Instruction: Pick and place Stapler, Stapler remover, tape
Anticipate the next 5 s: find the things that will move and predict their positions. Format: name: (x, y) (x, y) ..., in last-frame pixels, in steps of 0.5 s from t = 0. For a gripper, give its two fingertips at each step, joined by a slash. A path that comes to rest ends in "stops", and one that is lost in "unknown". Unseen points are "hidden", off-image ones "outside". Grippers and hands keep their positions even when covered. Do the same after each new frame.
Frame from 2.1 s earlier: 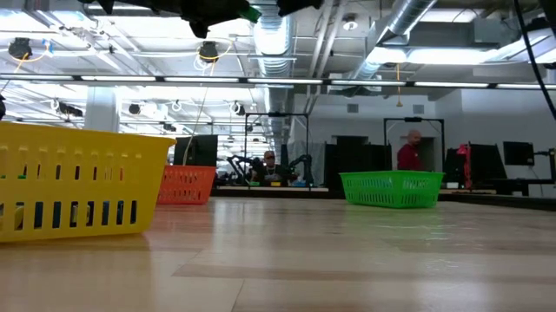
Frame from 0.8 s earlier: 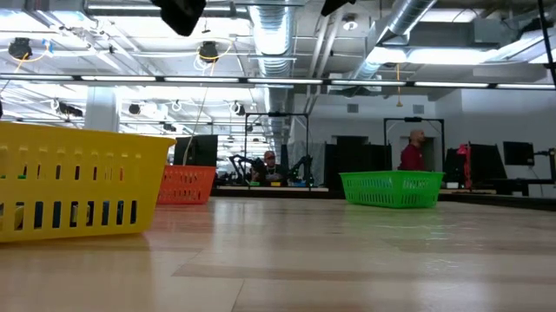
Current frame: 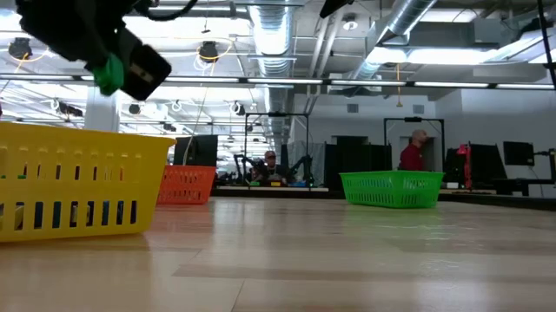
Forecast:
small green plastic item: (109, 75) (98, 141) (97, 168) (103, 169) (109, 169) stops
robot's left gripper: (122, 71)/(108, 62) (122, 82)/(100, 68) (151, 76)/(114, 44) (193, 41)/(182, 23) (196, 38)/(191, 26) (196, 37)/(192, 24) (197, 36)/(192, 23) (198, 33)/(193, 20) (199, 30)/(194, 17) stops
robot's right gripper: (321, 18)/(321, 18) (321, 18)/(321, 18) (321, 18)/(321, 18) (321, 18)/(321, 18) (319, 17)/(319, 17) outside (279, 9)/(279, 9) (300, 31)/(300, 31) (337, 80)/(337, 80) (390, 124)/(390, 124) (417, 109)/(417, 109)

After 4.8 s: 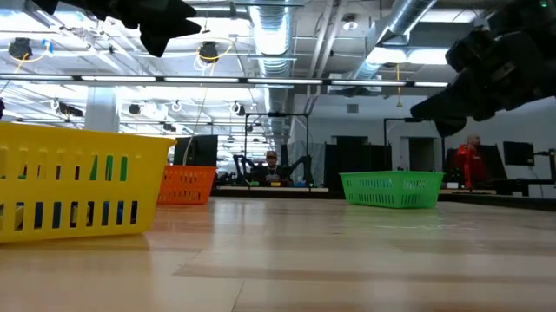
robot's left gripper: (200, 28)/(195, 15) (200, 27)/(196, 13) (201, 25)/(196, 12) (201, 23)/(197, 9) (202, 21)/(198, 7) (202, 19)/(198, 6) (203, 19)/(198, 5) (202, 9)/outside (173, 25)/(166, 11) (151, 36)/(142, 23) (142, 29)/(131, 16)
robot's right gripper: (410, 112)/(410, 112) (422, 96)/(422, 96) (434, 95)/(434, 95) (439, 79)/(439, 79) (440, 73)/(440, 73) stops

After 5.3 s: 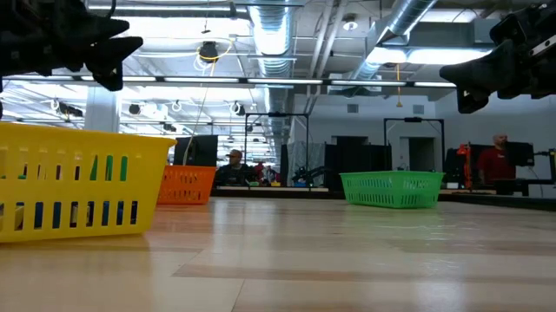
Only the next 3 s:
robot's left gripper: (141, 39)/(129, 26) (140, 65)/(128, 53) stops

